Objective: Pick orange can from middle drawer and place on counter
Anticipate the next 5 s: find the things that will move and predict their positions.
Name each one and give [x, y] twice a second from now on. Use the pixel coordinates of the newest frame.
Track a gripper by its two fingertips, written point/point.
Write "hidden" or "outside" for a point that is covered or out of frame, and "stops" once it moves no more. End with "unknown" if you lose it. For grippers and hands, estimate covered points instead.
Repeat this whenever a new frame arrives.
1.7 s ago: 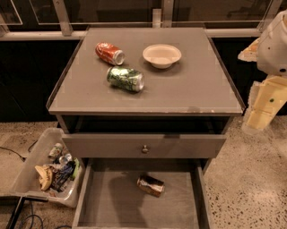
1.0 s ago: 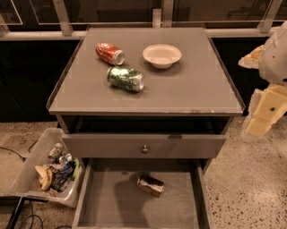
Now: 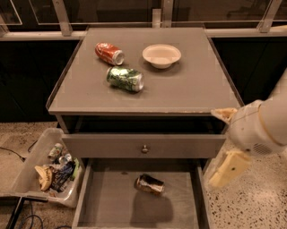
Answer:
robot gripper: [211, 112]/[210, 186] [203, 122]/[193, 188] [196, 129]/[182, 193] [190, 138]/[175, 198] [188, 150]/[170, 205] [183, 160]/[163, 210] [180, 163]/[160, 212] [176, 162]/[159, 211] [173, 161]/[158, 211] [170, 163]/[157, 212] [165, 165]/[153, 211]

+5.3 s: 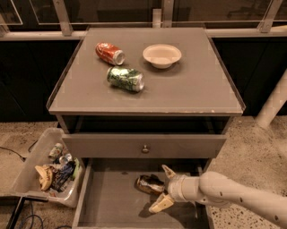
orange can: [151, 185] [151, 185] [151, 185] [151, 185] [151, 185] [150, 185] [150, 184] [154, 182] [162, 178] [170, 174] [177, 168]
robot gripper: [163, 165]/[150, 210] [159, 165]/[147, 208] [157, 165]/[145, 206] [157, 167]/[145, 205] [157, 169]/[144, 204] [154, 174]/[145, 196] [153, 176]/[146, 193] [157, 174]/[150, 192] [165, 169]/[159, 188] [173, 165]/[167, 185] [179, 157]/[174, 179]

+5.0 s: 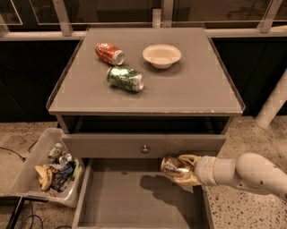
orange can: [177, 168] [180, 167] [190, 164] [208, 149] [223, 116] [220, 112] [210, 99] [199, 87] [188, 75] [187, 76] [185, 77]
robot gripper: [179, 157]/[174, 179] [181, 157]/[177, 179] [191, 153]/[187, 178] [209, 135]/[204, 165] [223, 101]/[218, 133] [219, 96]/[215, 128] [209, 84]/[207, 115] [199, 73]/[197, 102] [188, 62]/[188, 88] [189, 64]/[184, 88] [189, 67]/[181, 88]

